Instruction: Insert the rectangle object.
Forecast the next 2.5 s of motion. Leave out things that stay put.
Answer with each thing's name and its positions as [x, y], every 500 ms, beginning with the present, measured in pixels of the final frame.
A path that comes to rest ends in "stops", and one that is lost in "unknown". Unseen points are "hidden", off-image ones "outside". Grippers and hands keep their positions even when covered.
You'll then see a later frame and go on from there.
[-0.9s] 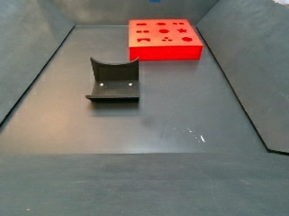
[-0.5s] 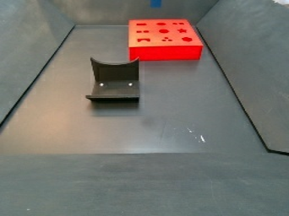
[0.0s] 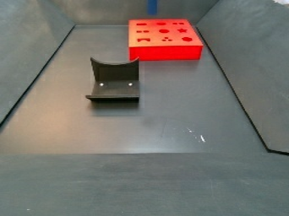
blue rectangular peg: [152, 7] [147, 8] [142, 10] stops

